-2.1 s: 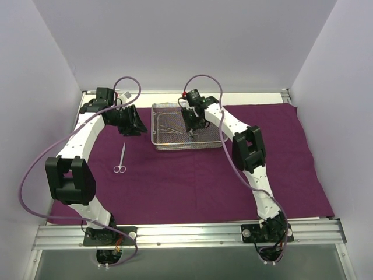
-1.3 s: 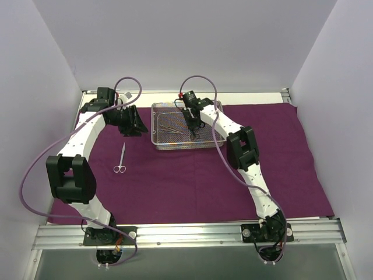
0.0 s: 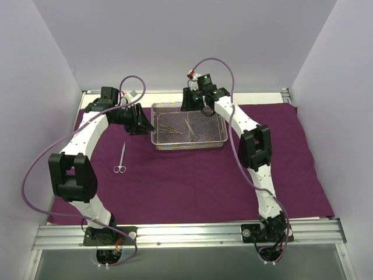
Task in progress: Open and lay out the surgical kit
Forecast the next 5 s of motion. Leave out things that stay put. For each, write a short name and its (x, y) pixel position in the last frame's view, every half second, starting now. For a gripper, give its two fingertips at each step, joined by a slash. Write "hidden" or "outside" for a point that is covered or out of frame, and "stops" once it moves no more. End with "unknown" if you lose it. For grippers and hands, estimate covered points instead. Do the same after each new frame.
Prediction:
right gripper: (181, 111)/(188, 111) (180, 124)/(187, 123) (183, 128)/(191, 126) (188, 127)/(194, 126) (192, 127)/(196, 126) (194, 126)/(196, 127) (189, 125)/(193, 126) (190, 135)/(199, 133) (193, 139)/(202, 136) (192, 138)/(200, 135) (193, 133)/(197, 133)

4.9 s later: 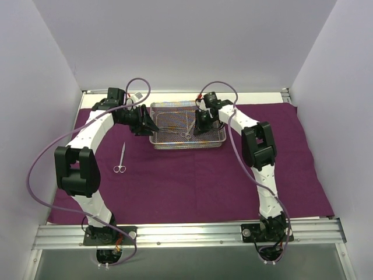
left gripper: (153, 135)/(159, 131) (154, 136)/(160, 132) (156, 137)/(161, 132) (153, 135)/(160, 131) (148, 132)/(158, 128) (154, 131)/(164, 127) (158, 129)/(168, 127) (158, 129)/(168, 126) (158, 128)/(168, 125) (163, 130)/(173, 127) (164, 129)/(174, 126)
right gripper: (194, 135)/(198, 134) (189, 128)/(195, 129) (185, 121)/(193, 124) (186, 123)/(192, 124) (187, 123)/(192, 125) (184, 127)/(192, 128) (180, 133)/(191, 131) (184, 139)/(194, 136) (187, 140)/(194, 137) (192, 137)/(196, 136) (187, 127)/(193, 127)

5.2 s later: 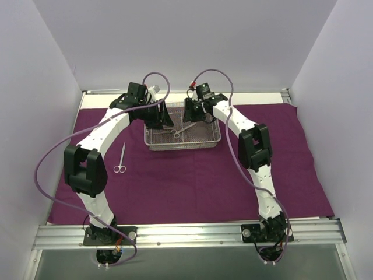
left gripper: (163, 128)/(174, 125) (157, 126)/(167, 124) (152, 124)/(161, 122) (149, 125)/(158, 124) (146, 127)/(156, 126) (145, 128)/(154, 127) (142, 129)/(152, 127) (144, 130)/(154, 128) (147, 131)/(158, 128) (148, 129)/(159, 127) (149, 128)/(160, 126)
right gripper: (184, 123)/(191, 122) (174, 120)/(183, 121) (165, 118)/(175, 120) (167, 118)/(177, 121) (171, 119)/(181, 123) (175, 123)/(183, 127) (182, 129)/(186, 132) (190, 128)/(194, 130) (195, 126)/(198, 127) (189, 134)/(197, 134) (187, 141)/(196, 140)

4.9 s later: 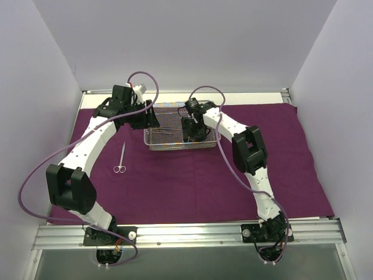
steel surgical scissors: (190, 132) (190, 131) (190, 128) (191, 128) (191, 128) (191, 128) (189, 128) (184, 127) stops
left gripper: (149, 128)/(160, 126) (150, 128)/(161, 126) (152, 128)/(163, 126) (156, 128)/(167, 127) (162, 128)/(173, 127) (164, 128)/(175, 127) (164, 128)/(175, 127) (164, 128)/(175, 127) (166, 129)/(177, 127) (168, 130)/(179, 127) (166, 126)/(177, 123)
right gripper: (185, 142)/(196, 140) (191, 139)/(197, 138) (195, 134)/(198, 134) (196, 133)/(201, 132) (193, 131)/(203, 130) (190, 133)/(202, 132) (191, 134)/(199, 133) (195, 134)/(198, 133) (193, 132)/(196, 131) (189, 128)/(194, 128) (183, 120)/(191, 121)

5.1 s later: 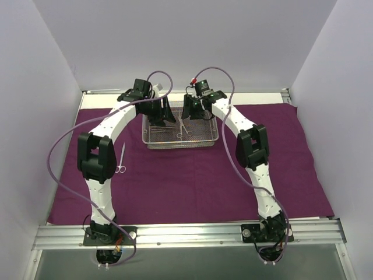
right gripper: (182, 118)/(191, 119) (173, 123)/(182, 122) (175, 125)/(183, 125) (180, 127)/(185, 127) (181, 126)/(185, 125) (180, 124)/(185, 125) (178, 124)/(183, 124) (178, 123)/(183, 123) stops

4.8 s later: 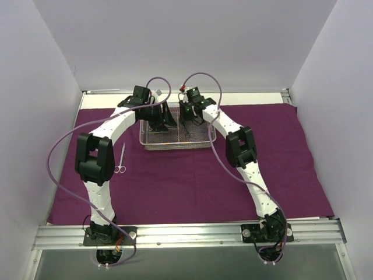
left gripper: (168, 131)/(177, 126) (170, 130)/(179, 125) (171, 130)/(180, 124) (168, 130)/(179, 124) (164, 131)/(178, 125) (160, 130)/(174, 123) (157, 129)/(172, 122) (160, 128)/(174, 121) (164, 128)/(177, 121) stops
right gripper: (180, 122)/(184, 121) (180, 122)/(184, 122) (181, 122)/(185, 123) (182, 129)/(188, 128) (183, 135)/(192, 132) (184, 137)/(193, 134) (185, 138)/(193, 135) (186, 136)/(192, 134) (185, 134)/(189, 134) (191, 122)/(195, 122) (195, 113)/(199, 113)

